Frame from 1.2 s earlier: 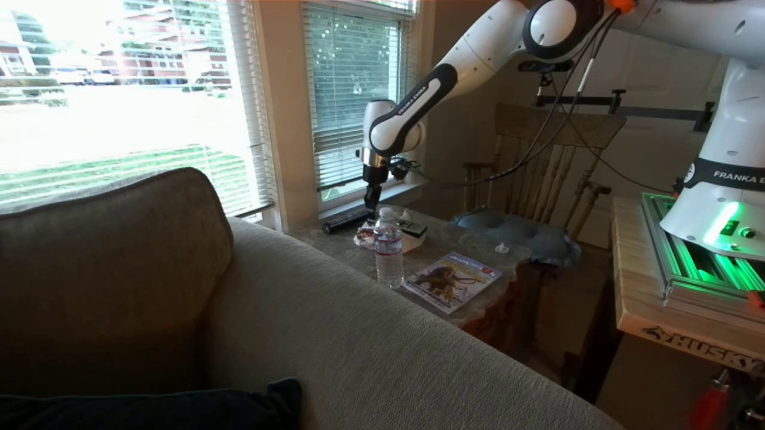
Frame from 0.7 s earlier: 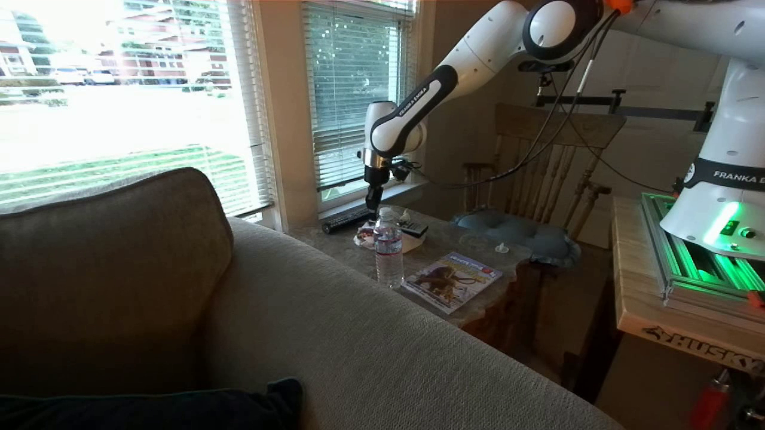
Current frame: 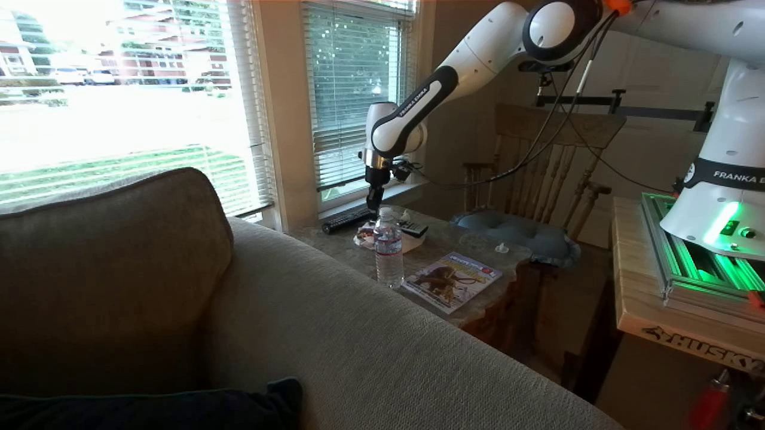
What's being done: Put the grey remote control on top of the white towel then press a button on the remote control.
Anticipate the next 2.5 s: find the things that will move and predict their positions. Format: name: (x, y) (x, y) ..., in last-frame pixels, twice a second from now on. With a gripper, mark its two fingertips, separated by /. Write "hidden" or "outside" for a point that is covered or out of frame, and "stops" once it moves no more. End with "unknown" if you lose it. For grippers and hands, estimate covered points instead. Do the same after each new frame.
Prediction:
gripper: (374, 219)/(374, 219) (374, 219)/(374, 219) (365, 212)/(365, 213) (352, 194)/(352, 194) (351, 187)/(347, 190) (357, 182)/(348, 190)

